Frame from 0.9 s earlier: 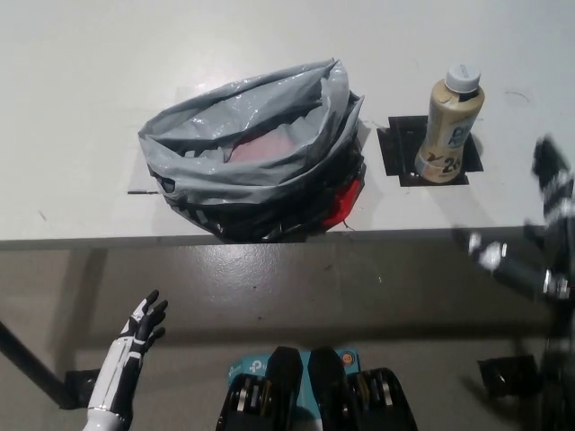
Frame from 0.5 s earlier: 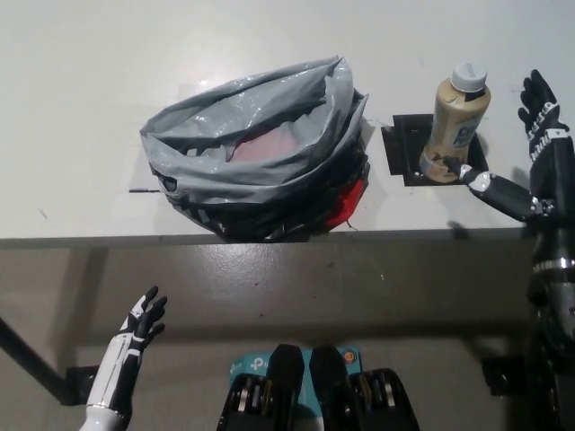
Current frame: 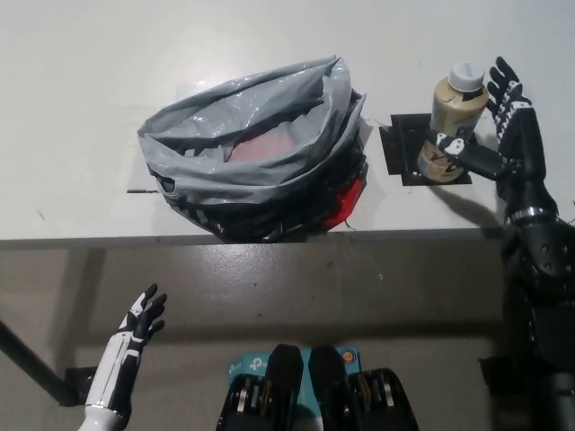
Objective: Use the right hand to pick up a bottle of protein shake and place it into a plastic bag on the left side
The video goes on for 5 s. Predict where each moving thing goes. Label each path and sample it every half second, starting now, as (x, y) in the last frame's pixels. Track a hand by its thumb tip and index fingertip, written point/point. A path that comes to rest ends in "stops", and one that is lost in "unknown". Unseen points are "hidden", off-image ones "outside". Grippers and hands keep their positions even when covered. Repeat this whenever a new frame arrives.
tan protein shake bottle: (453, 125) (447, 114) (451, 105) (429, 78) (338, 52) (241, 48) (169, 7) (169, 42) (219, 105) (238, 138) (239, 136)
left robot hand: (147, 311)/(155, 285) (148, 308)/(155, 282) (148, 304)/(155, 277) (147, 300)/(156, 273) (149, 301)/(158, 274) (154, 298)/(165, 271) (163, 291)/(175, 263) (171, 285)/(185, 257) (174, 282)/(188, 254) (178, 276)/(190, 247) (182, 267)/(192, 241)
right robot hand: (427, 134)/(500, 58) (427, 98)/(473, 64) (434, 72)/(464, 64) (403, 41)/(433, 36) (301, 38)/(323, 4) (214, 78)/(200, 11) (156, 32)/(129, 0) (158, 79)/(106, 11) (196, 133)/(146, 47) (220, 100)/(200, 16) (328, 29)/(361, 5)

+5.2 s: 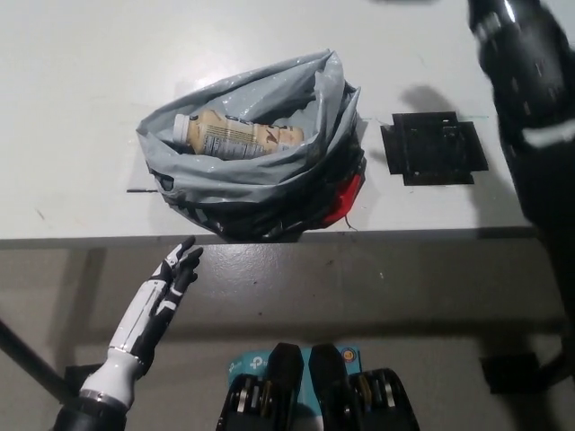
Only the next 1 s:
left robot hand: (184, 264)/(192, 238) (177, 274)/(190, 247) (165, 283)/(176, 257)
right robot hand: (371, 0)/(426, 0) (414, 245)/(462, 129) (418, 284)/(476, 174)

